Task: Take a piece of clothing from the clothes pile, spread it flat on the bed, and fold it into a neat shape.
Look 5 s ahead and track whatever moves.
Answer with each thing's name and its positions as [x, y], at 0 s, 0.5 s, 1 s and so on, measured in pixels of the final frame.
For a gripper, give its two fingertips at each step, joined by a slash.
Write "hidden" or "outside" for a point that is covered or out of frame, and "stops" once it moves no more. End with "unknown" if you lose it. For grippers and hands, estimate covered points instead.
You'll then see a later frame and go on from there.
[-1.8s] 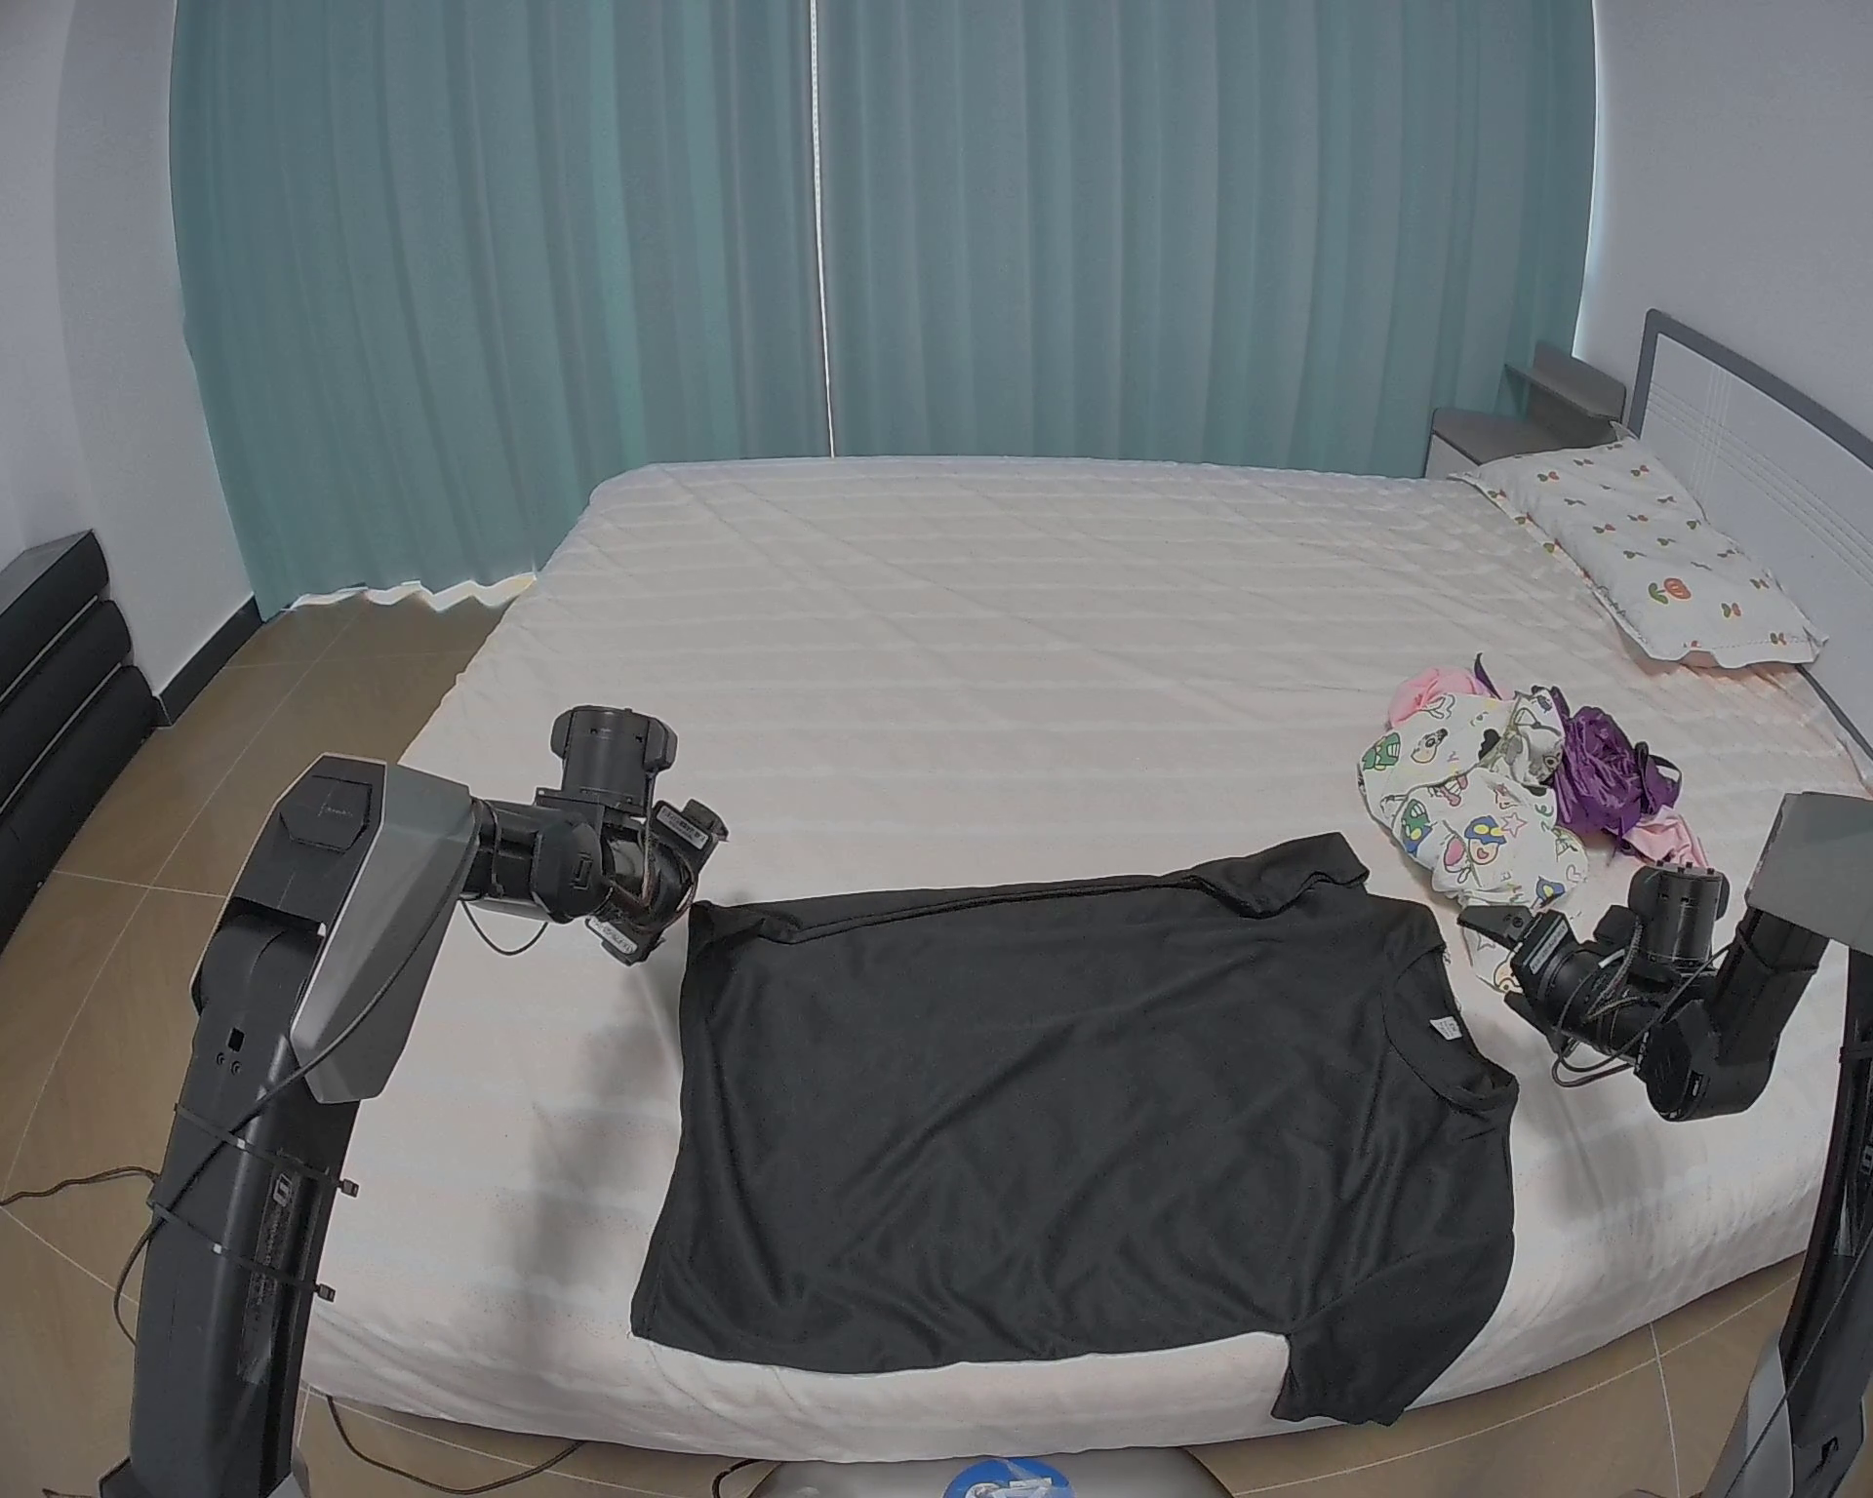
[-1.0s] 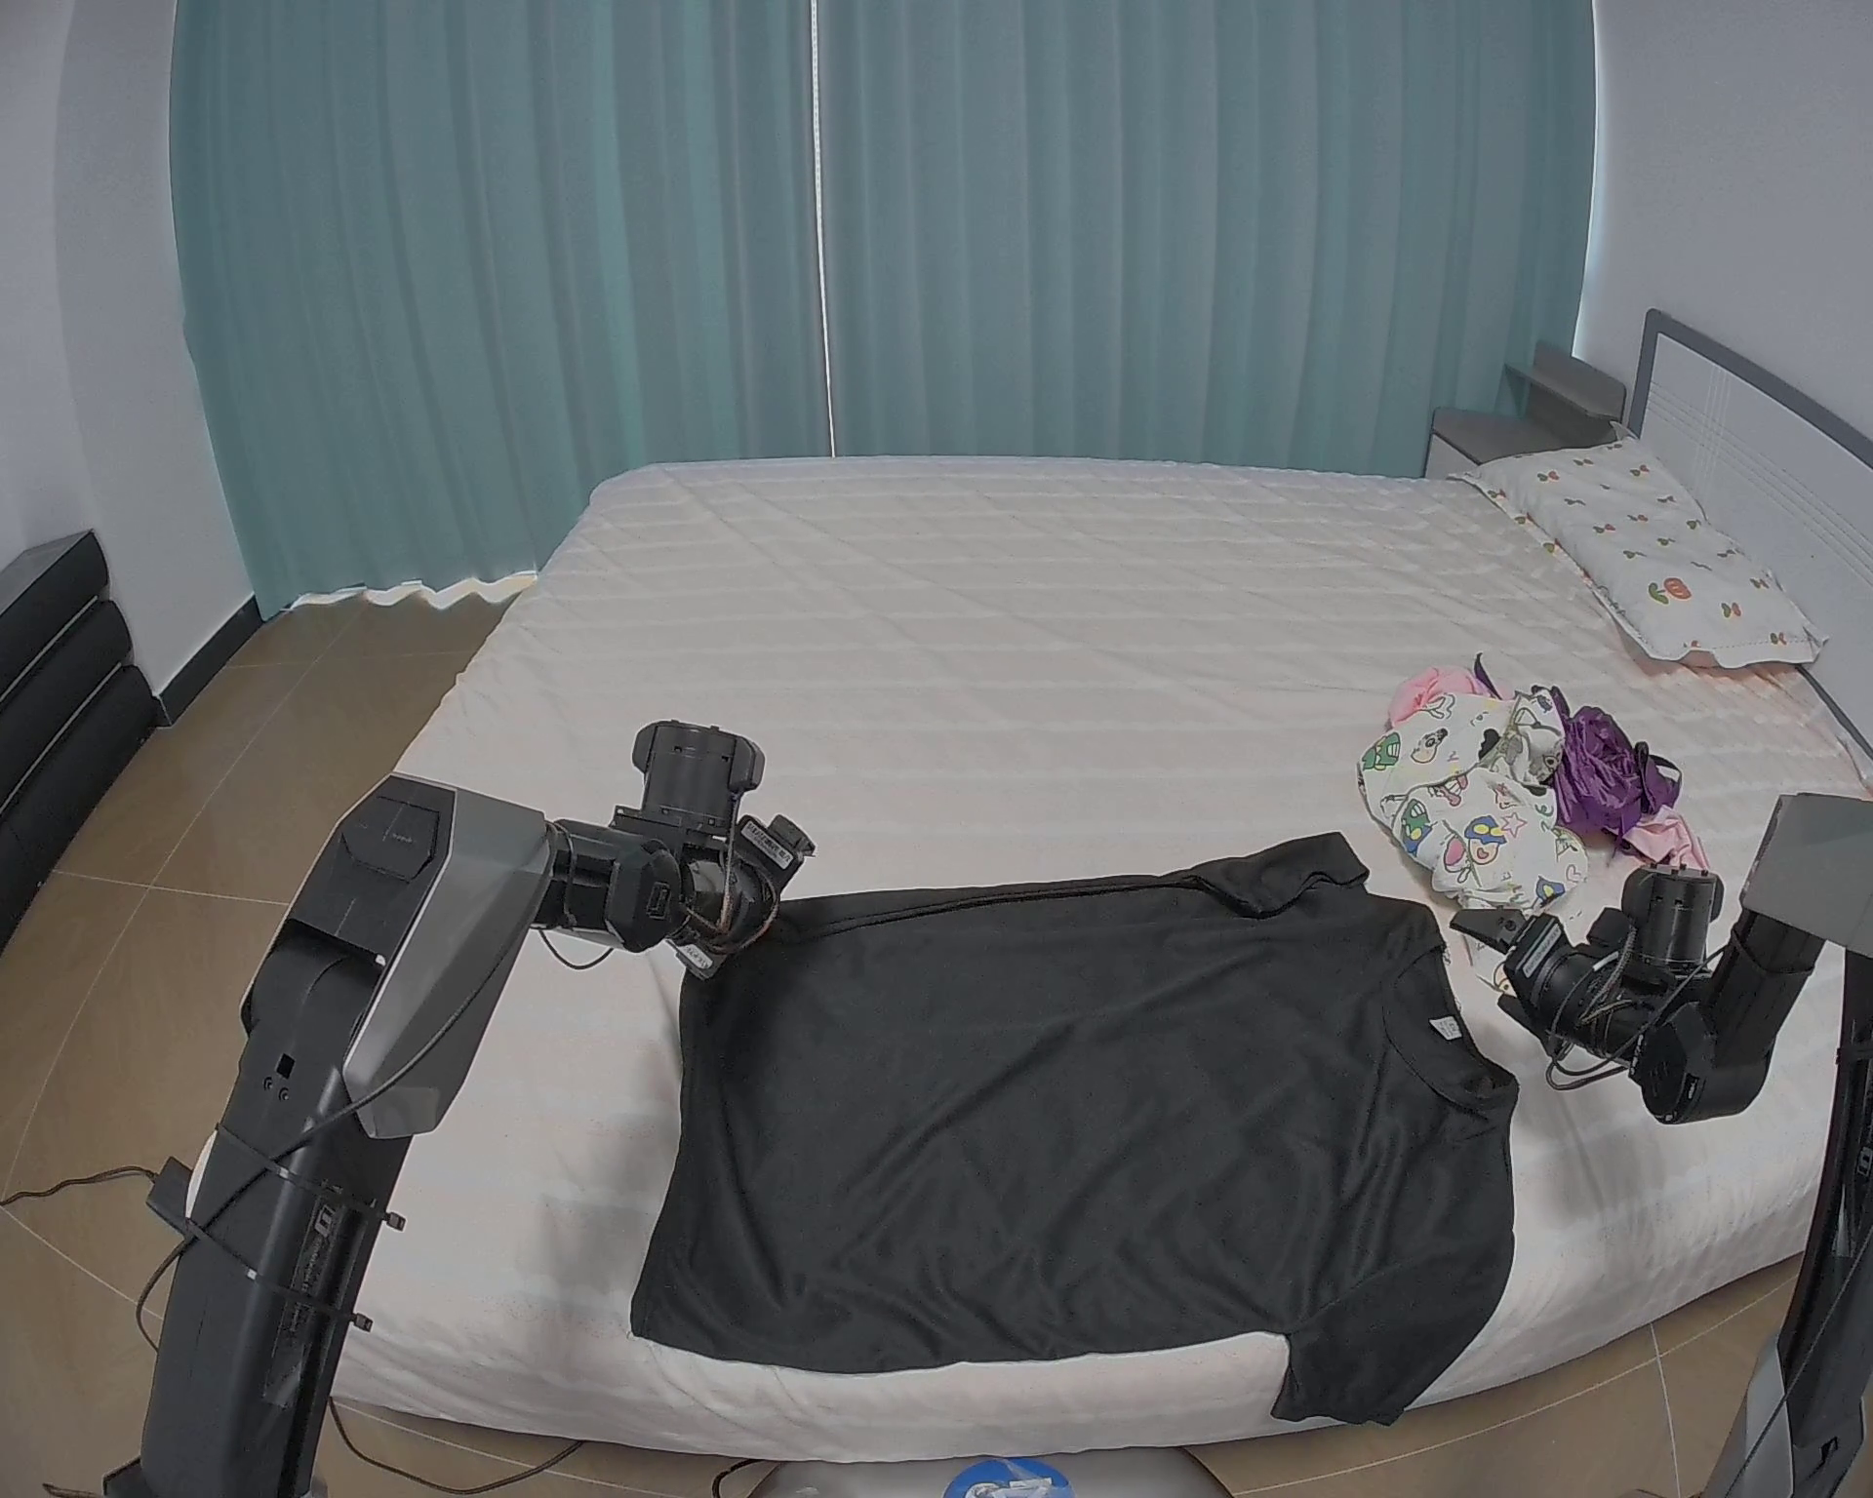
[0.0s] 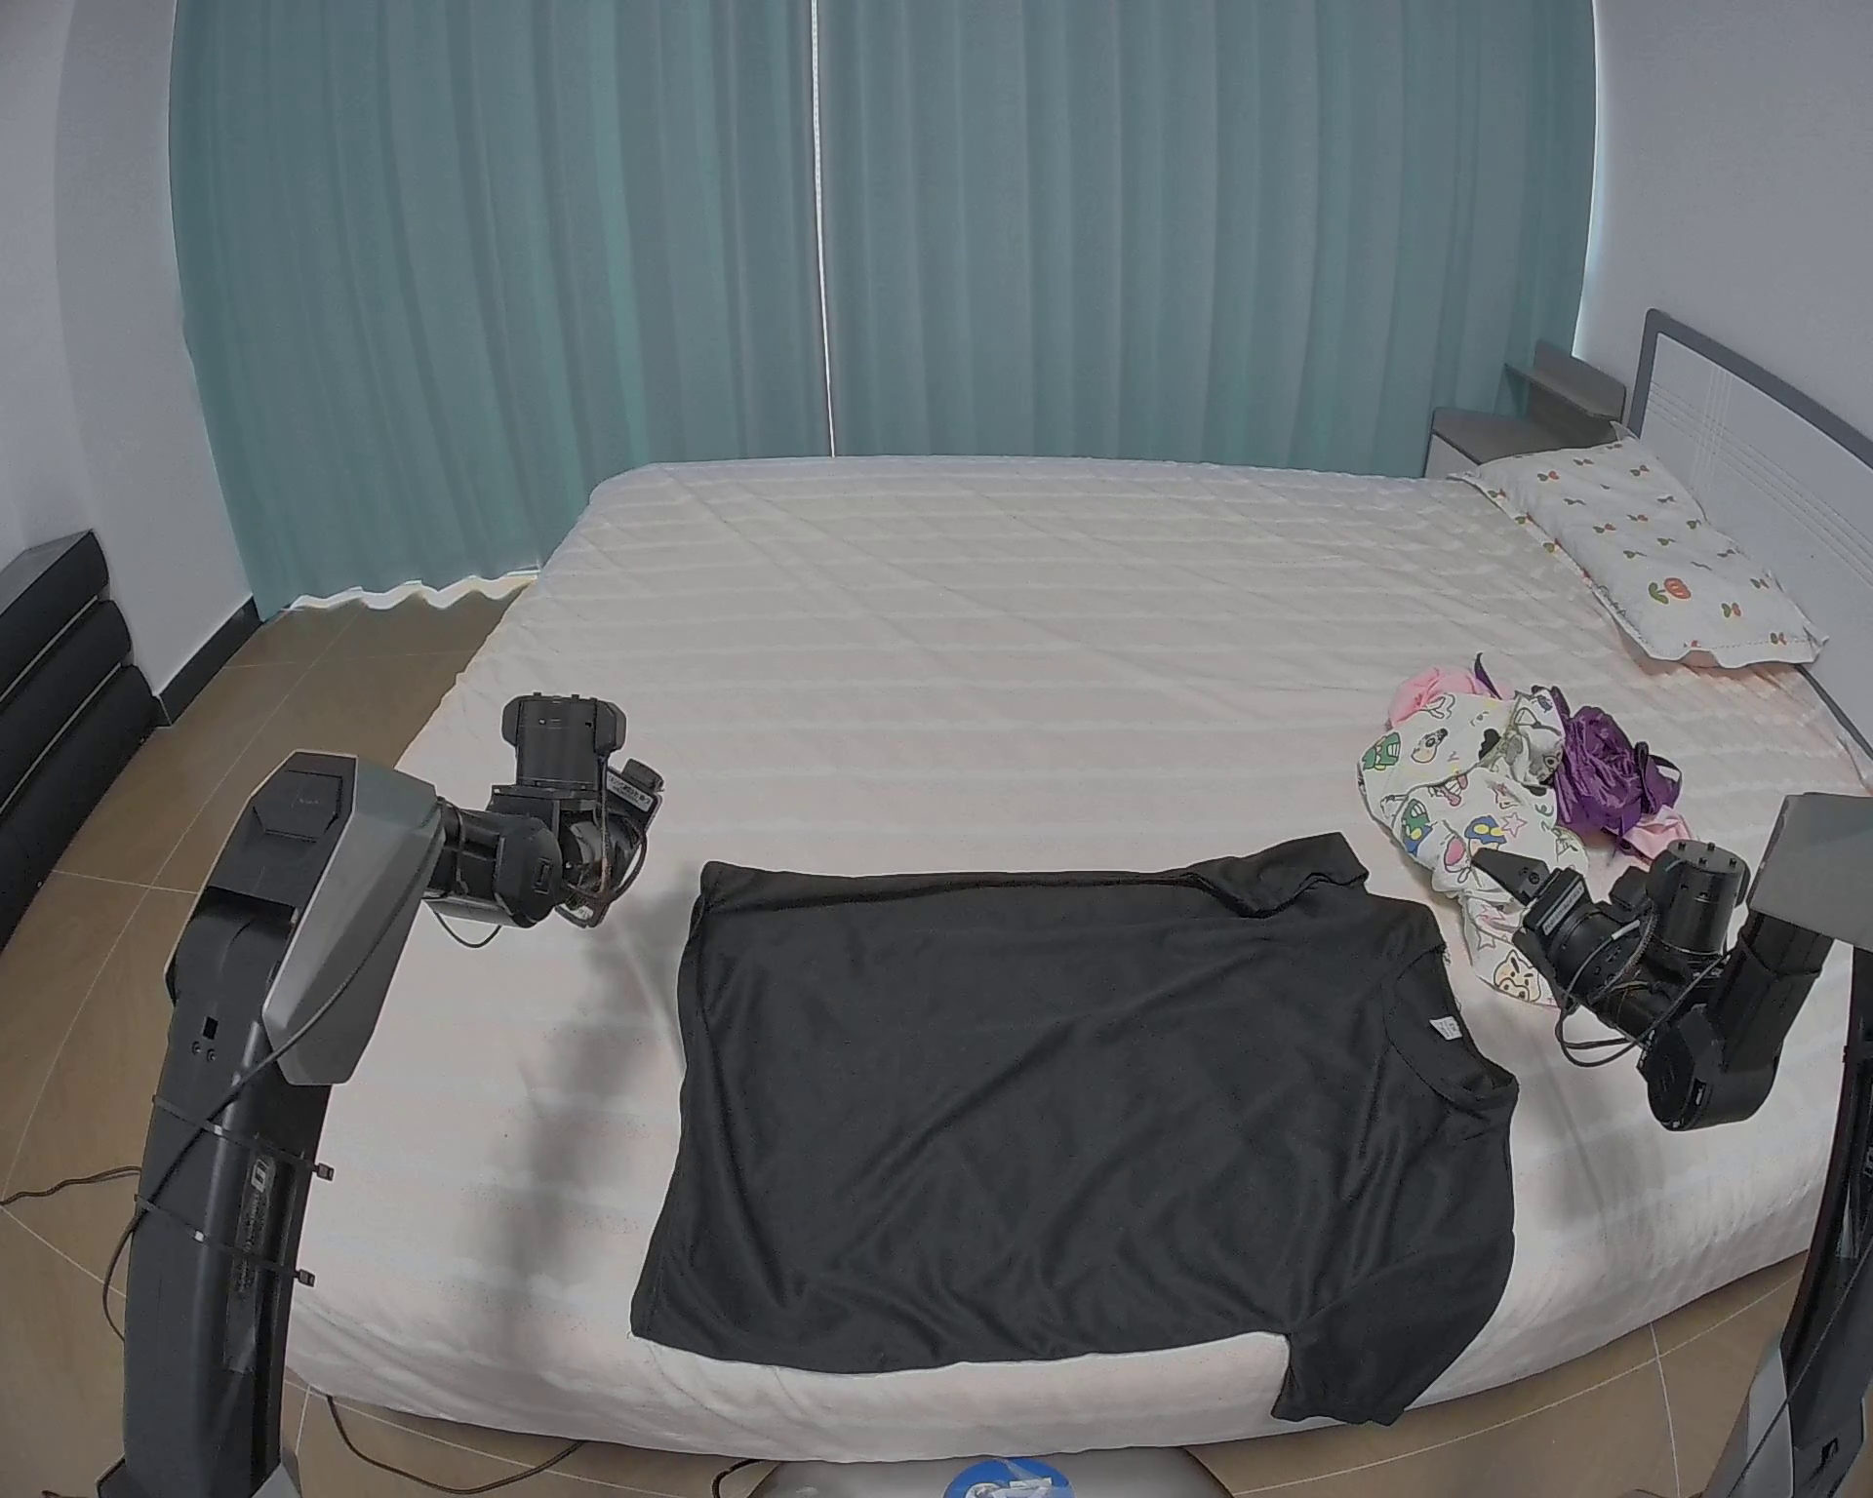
black T-shirt: [1083, 1115] [1083, 1115] [1083, 1115] [1083, 1115] [1083, 1115] [1084, 1112] [1088, 1104] [1086, 1109] [1085, 1099] [1084, 1051] [1083, 1016]
robot's left gripper: [611, 895]/[663, 795] [605, 995]/[659, 887] [604, 1048]/[657, 934] [607, 1066]/[657, 949] [606, 1066]/[657, 949] [607, 1067]/[656, 949] [607, 1066]/[655, 947] [608, 1063]/[656, 944] [610, 1070]/[659, 951] [624, 1111]/[689, 1000] [614, 1197]/[721, 1130]
robot's right gripper: [1483, 848]/[1520, 927] [1418, 815]/[1466, 899] [1286, 760]/[1342, 850] [1253, 797]/[1307, 884] [1242, 810]/[1291, 895] [1245, 755]/[1285, 841] [1267, 664]/[1300, 752] [1280, 645]/[1314, 733] [1293, 735]/[1340, 821] [1367, 837]/[1422, 922] [1427, 920]/[1483, 1002]

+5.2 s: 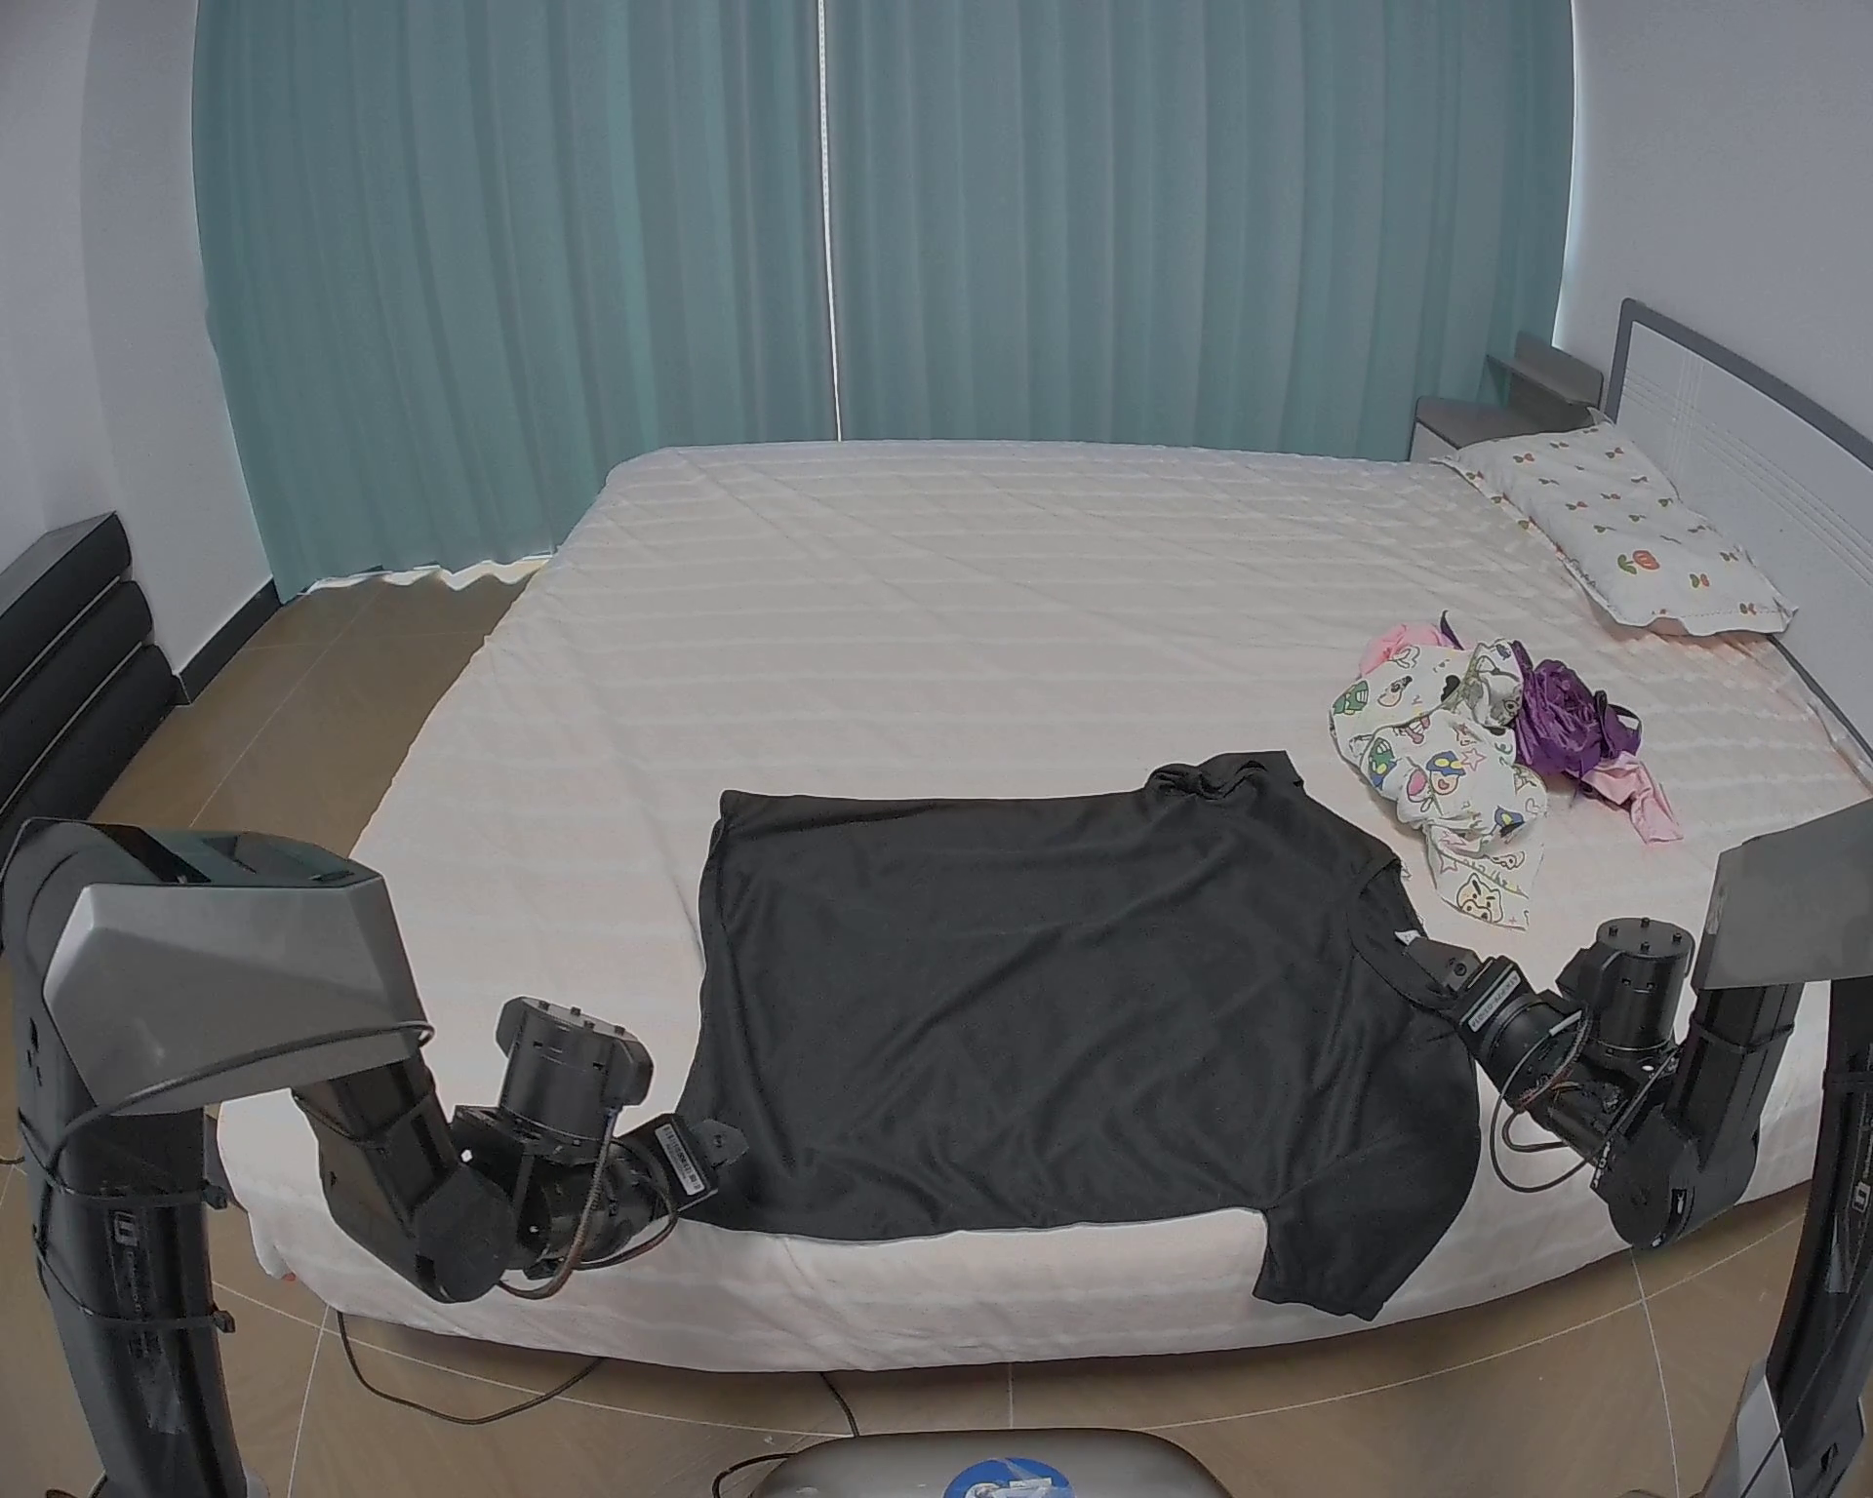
robot's left gripper: [627, 1196]/[741, 1139] [656, 1207]/[774, 1156] [643, 1213]/[760, 1159] [684, 1214]/[691, 1211] [678, 1204]/[684, 1200] [661, 1162]/[666, 1157] [653, 1149]/[658, 1144] [650, 1133]/[655, 1128] [636, 1101]/[641, 1095] [638, 1099]/[643, 1094] [626, 1186]/[717, 1101]
robot's right gripper: [1421, 942]/[1478, 1023] [1424, 956]/[1479, 1040] [1422, 969]/[1478, 1053] [1417, 987]/[1475, 1068] [1405, 1051]/[1478, 1097] [1423, 1077]/[1497, 1119] [1416, 1068]/[1490, 1106] [1417, 1076]/[1432, 1082] [1432, 1007]/[1436, 1009] [1400, 953]/[1405, 955] [1359, 946]/[1434, 982]

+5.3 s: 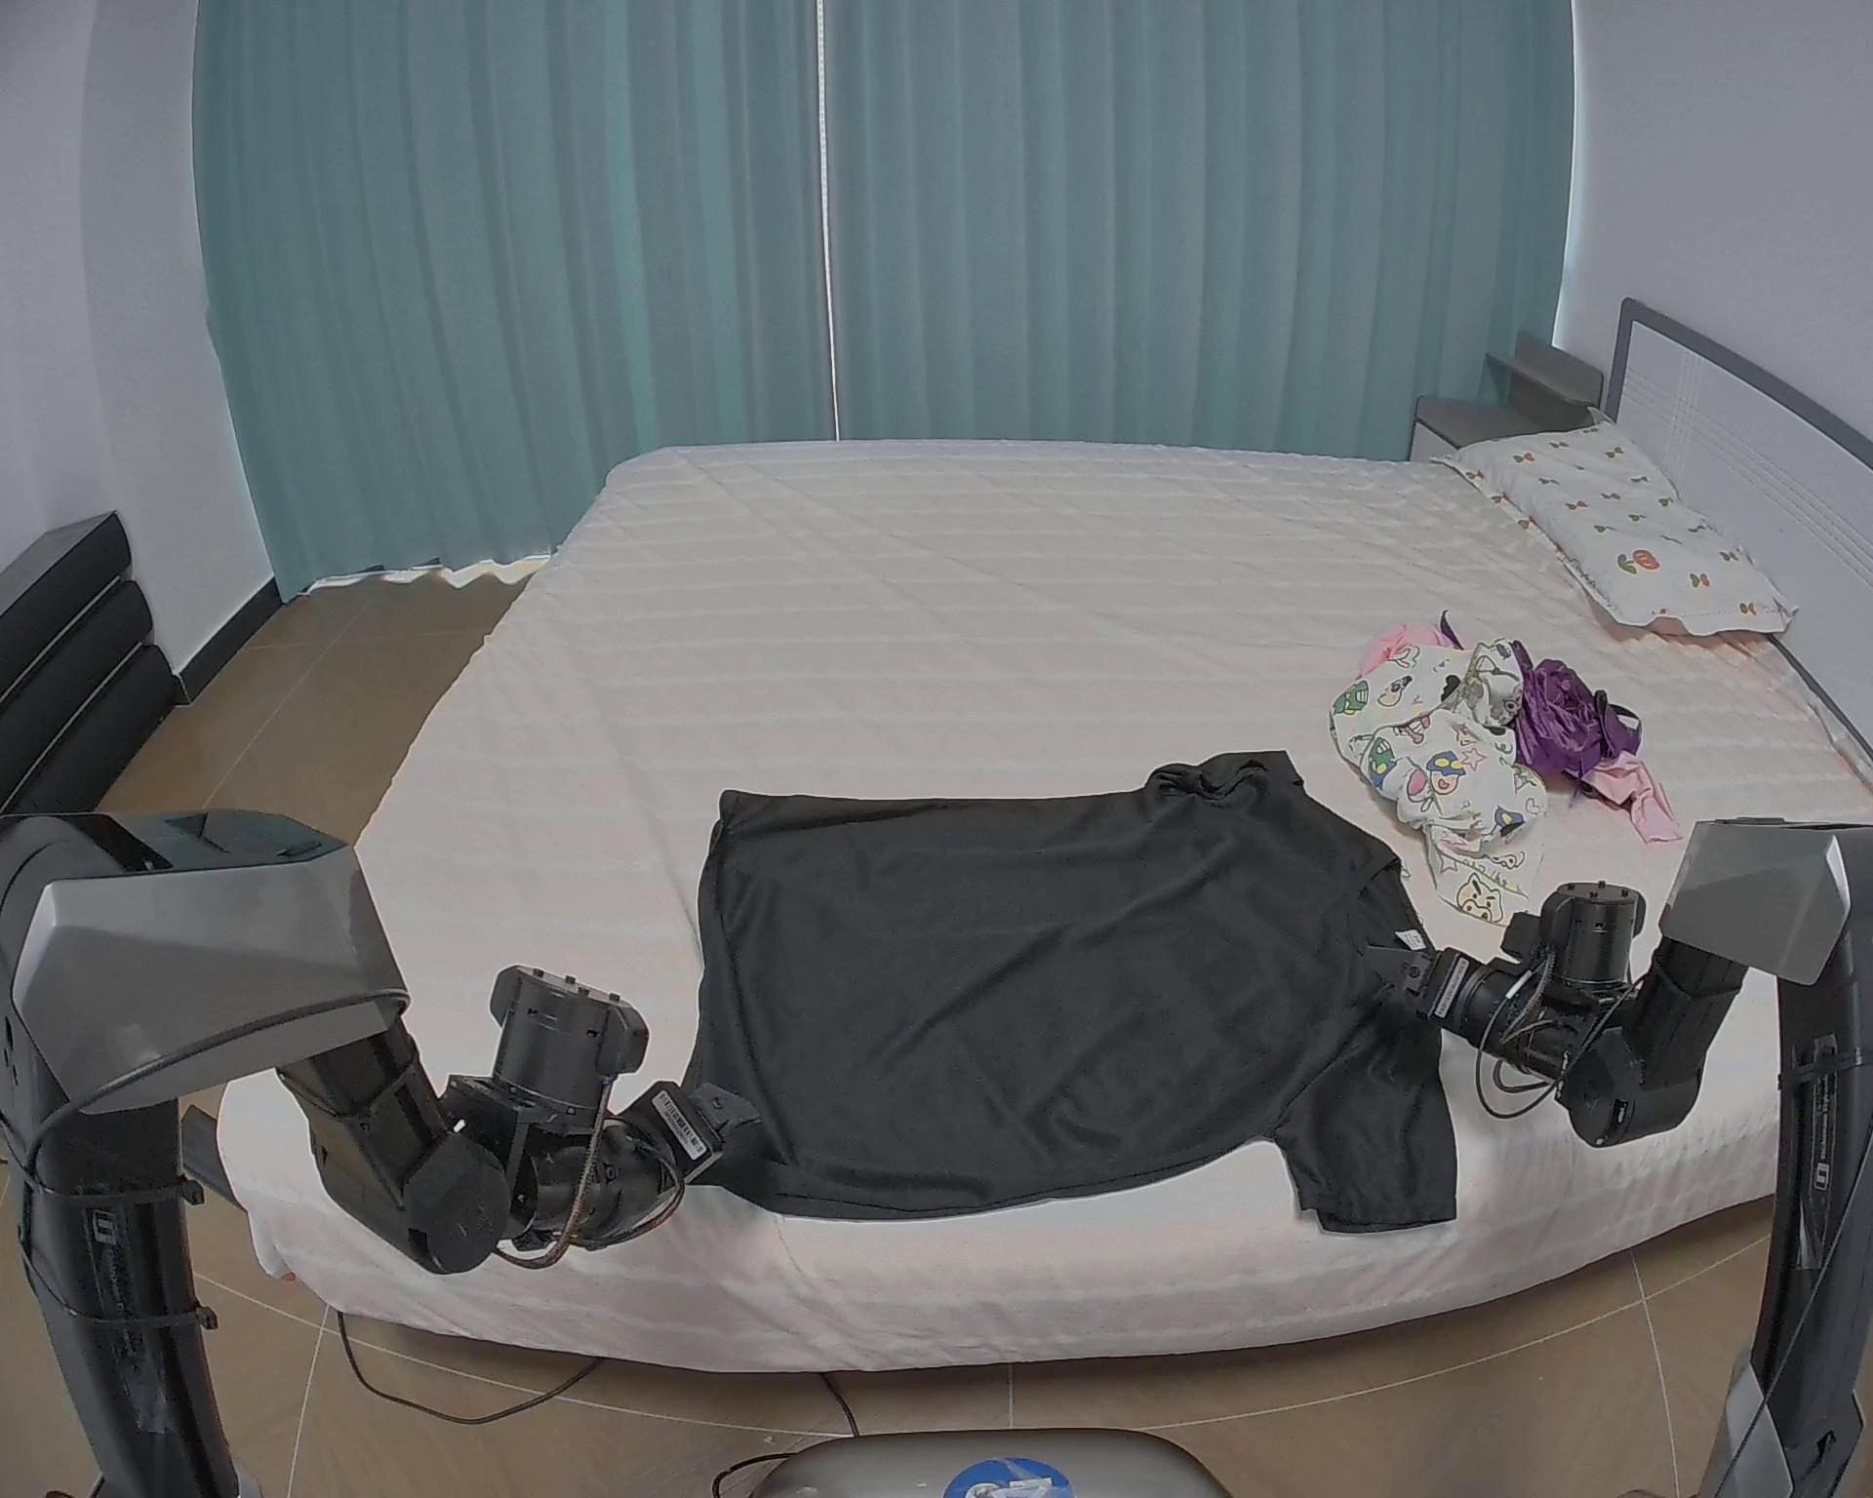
black T-shirt: [1074, 986] [1076, 984] [1077, 980] [1082, 965] [1077, 963] [1077, 963] [1077, 963] [1082, 973] [1086, 993] [1082, 1013] [1077, 1037]
robot's left gripper: [650, 1197]/[752, 1116] [671, 1190]/[770, 1120] [706, 1126]/[711, 1121] [662, 1084]/[667, 1079] [659, 1084]/[664, 1079] [660, 1088]/[664, 1083] [661, 1092]/[666, 1086] [664, 1102]/[668, 1097] [674, 1168]/[679, 1164] [660, 1220]/[667, 1217] [655, 1272]/[662, 1270]
robot's right gripper: [1380, 948]/[1453, 987] [1461, 961]/[1523, 1008] [1441, 1066]/[1506, 1102] [1354, 1109]/[1429, 1135] [1354, 1156]/[1437, 1173] [1332, 1201]/[1420, 1210] [1360, 1208]/[1401, 1211] [1432, 1217]/[1436, 1218] [1489, 1227]/[1493, 1227] [1516, 1239]/[1521, 1240] [1542, 1264]/[1546, 1264]

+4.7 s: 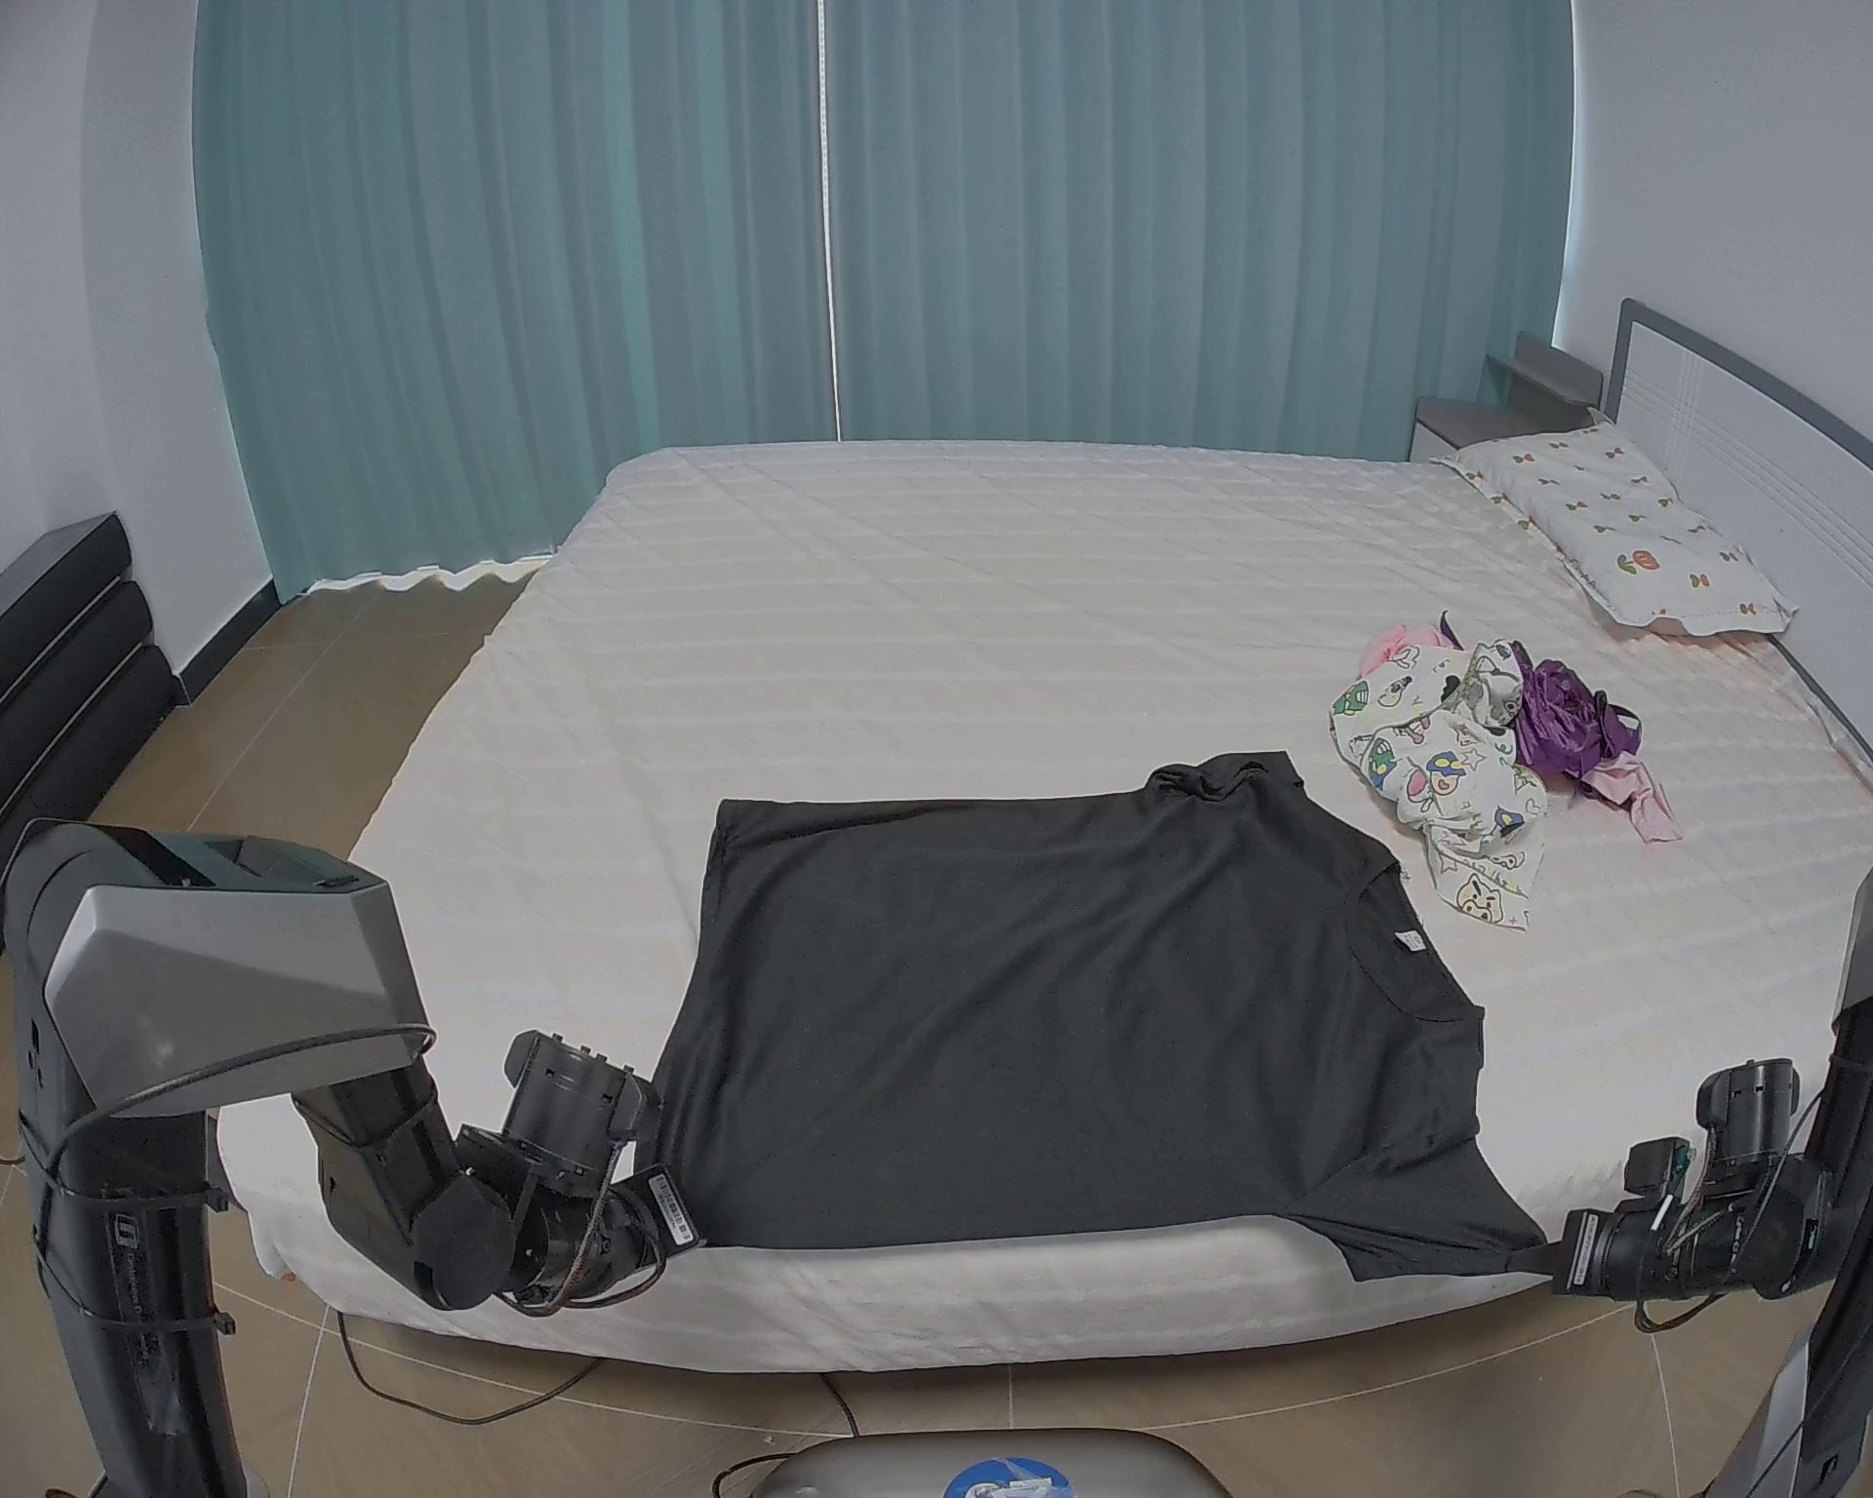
black T-shirt: [1080, 1021] [1075, 1048] [1073, 1037] [1072, 1016] [1074, 1015] [1080, 1045] [1078, 1072] stops
robot's left gripper: [659, 1239]/[666, 1236] [645, 1302]/[652, 1300] [656, 1265]/[663, 1262] [649, 1171]/[655, 1168] [646, 1139]/[653, 1135] [649, 1101]/[655, 1096] [662, 1110]/[668, 1106] [670, 1109]/[676, 1105] [633, 1150]/[723, 1083] [593, 1173]/[692, 1090] [603, 1196]/[699, 1104]
robot's right gripper: [1519, 1258]/[1524, 1259] [1552, 1273]/[1557, 1273] [1558, 1232]/[1562, 1232] [1537, 1097]/[1541, 1098] [1553, 1021]/[1557, 1023] [1555, 1001]/[1559, 1003] [1509, 1005]/[1513, 1007] [1465, 997]/[1469, 999] [1439, 1010]/[1443, 1012] [1456, 1098]/[1460, 1101] [1428, 1146]/[1509, 1169]

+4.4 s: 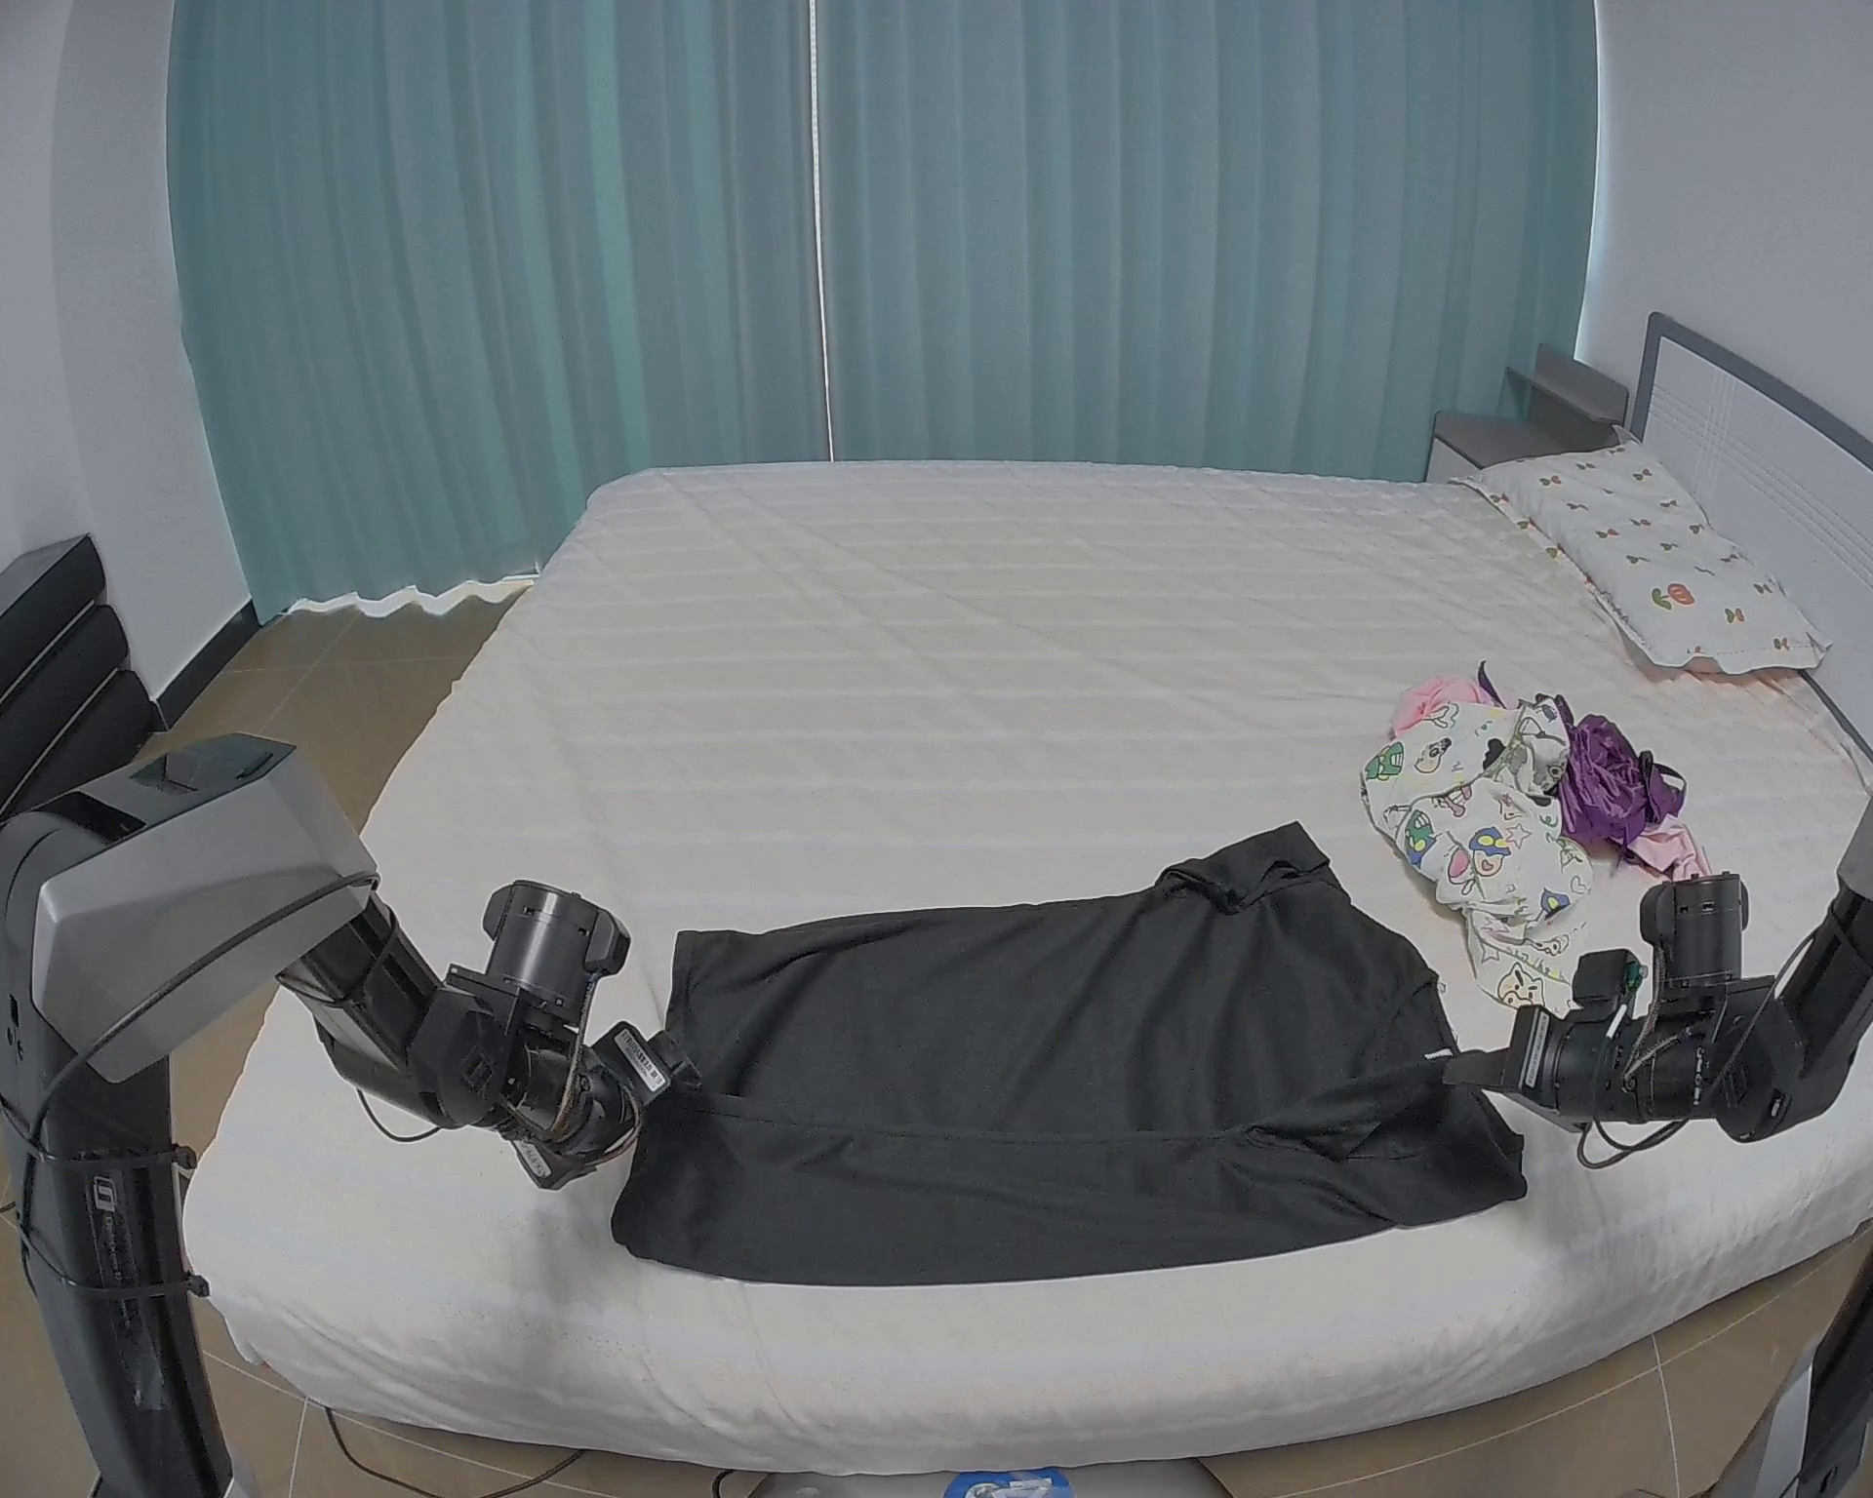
black T-shirt: [1074, 1085] [1073, 1085] [1072, 1085] [1071, 1085] [1073, 1064] [1074, 1042] [1006, 1043] [963, 1047] [957, 1054] [954, 1069] [954, 1091]
robot's left gripper: [593, 1164]/[692, 1081] [604, 1193]/[699, 1102] [601, 1204]/[698, 1113] [601, 1208]/[698, 1118] [601, 1210]/[698, 1119] [601, 1207]/[698, 1115] [605, 1198]/[703, 1105] [582, 1161]/[672, 1064] [520, 1087]/[608, 994] [518, 1086]/[604, 996] [479, 1068]/[566, 986]
robot's right gripper: [1453, 1075]/[1457, 1078] [1431, 1155]/[1502, 1173] [1464, 1109]/[1541, 1139] [1467, 1119]/[1543, 1149] [1466, 1124]/[1542, 1154] [1457, 1118]/[1535, 1146] [1417, 1061]/[1495, 1096] [1334, 1040]/[1416, 1082] [1296, 1039]/[1381, 1071] [1290, 1042]/[1372, 1073] [1260, 1064]/[1344, 1089]

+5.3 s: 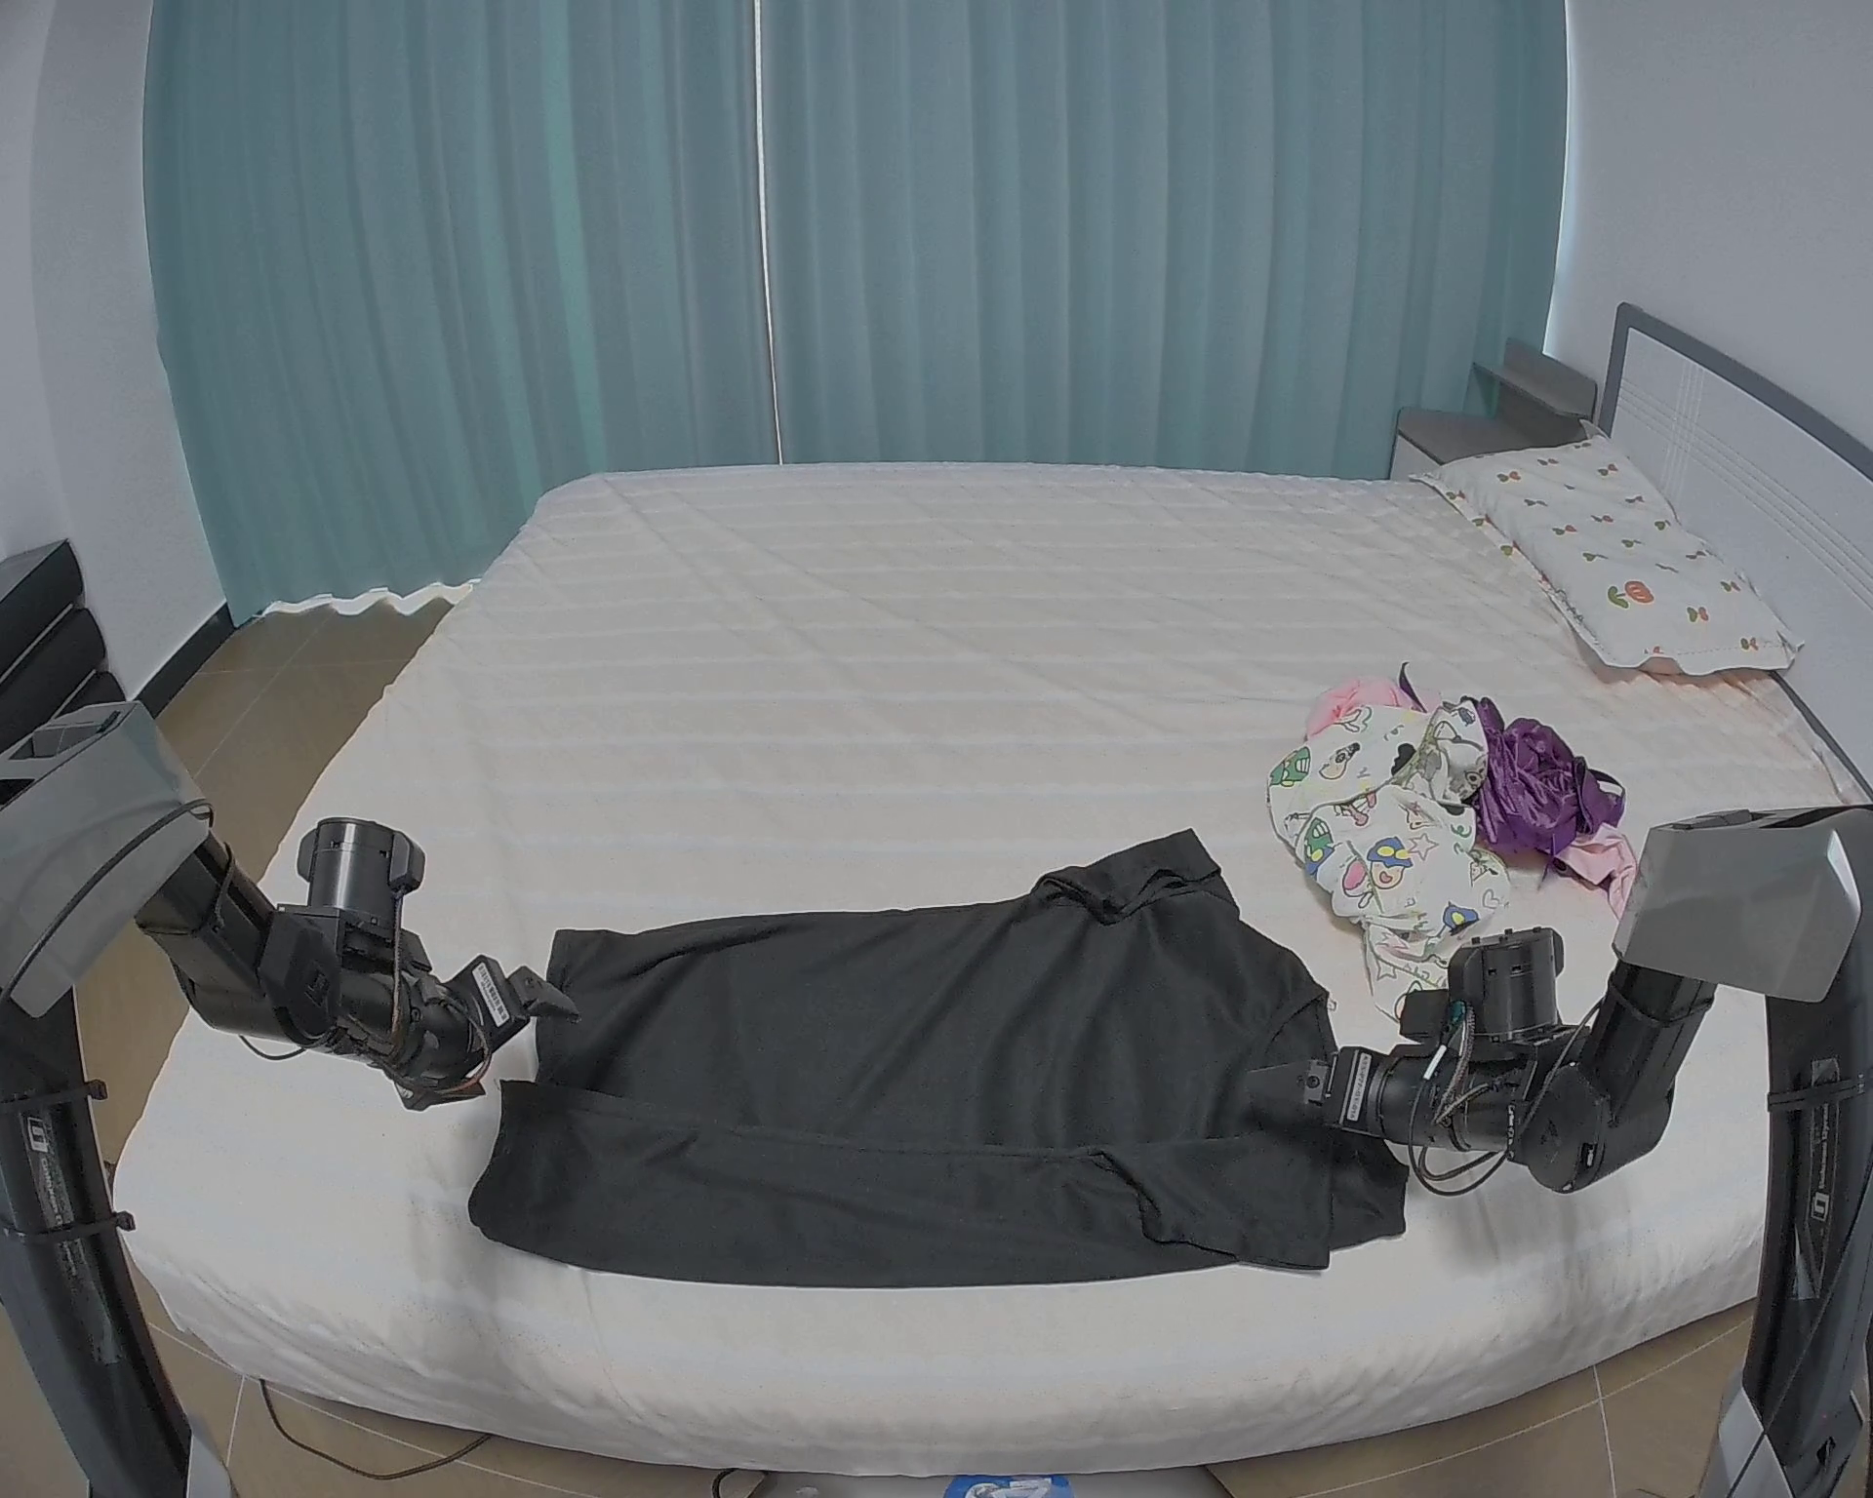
robot's left gripper: [482, 1087]/[573, 1019] [491, 1112]/[583, 1052] [494, 1116]/[585, 1054] [496, 1110]/[584, 1043] [495, 1109]/[584, 1042] [494, 1113]/[583, 1046] [494, 1108]/[570, 1055] [507, 1091]/[512, 1086] [495, 1080]/[500, 1075] [461, 1104]/[467, 1099] [472, 1093]/[478, 1088]
robot's right gripper: [1253, 1074]/[1339, 1096] [1248, 1074]/[1333, 1092] [1245, 1084]/[1330, 1102] [1293, 1111]/[1298, 1112] [1303, 1054]/[1307, 1056] [1299, 1041]/[1304, 1042] [1295, 1046]/[1299, 1047] [1296, 1038]/[1301, 1039] [1322, 1024]/[1326, 1025] [1367, 1045]/[1372, 1046] [1360, 1028]/[1364, 1029]

